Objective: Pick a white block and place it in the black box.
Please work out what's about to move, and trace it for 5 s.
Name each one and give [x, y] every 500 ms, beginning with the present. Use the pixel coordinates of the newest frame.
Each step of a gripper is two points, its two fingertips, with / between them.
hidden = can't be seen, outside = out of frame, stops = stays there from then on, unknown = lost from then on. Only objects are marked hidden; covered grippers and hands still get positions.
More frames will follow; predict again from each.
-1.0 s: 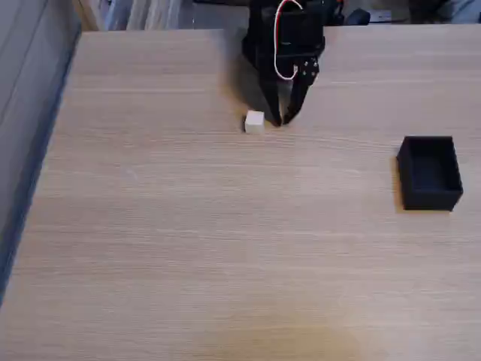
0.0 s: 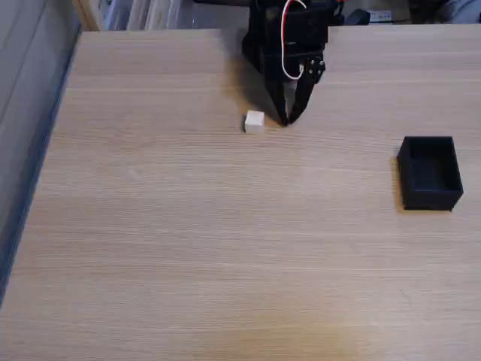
gripper: [287, 122]/[287, 122] [287, 122]/[287, 122] [293, 126]/[293, 126] [303, 137]/[304, 137] [277, 154]/[283, 154] [239, 140]/[273, 141] [230, 131]/[266, 132] [235, 124]/[270, 123] [236, 122]/[271, 122] [237, 124]/[271, 124] [238, 127]/[262, 126]

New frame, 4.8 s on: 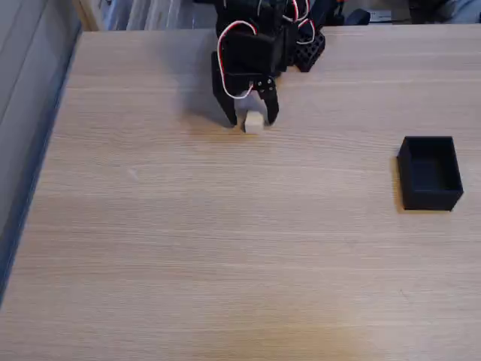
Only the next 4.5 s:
white block: [255, 123] [247, 123] [258, 130] [337, 128] [404, 128] [451, 133] [445, 145] [439, 158] [433, 168] [428, 167]
gripper: [238, 127]/[270, 126] [239, 126]/[250, 126] [243, 135]/[256, 134] [323, 134]/[334, 131] [435, 114]/[441, 108] [446, 146]/[453, 140] [430, 159]/[438, 152] [428, 161]/[438, 154] [426, 158]/[457, 140] [335, 108]/[335, 108]

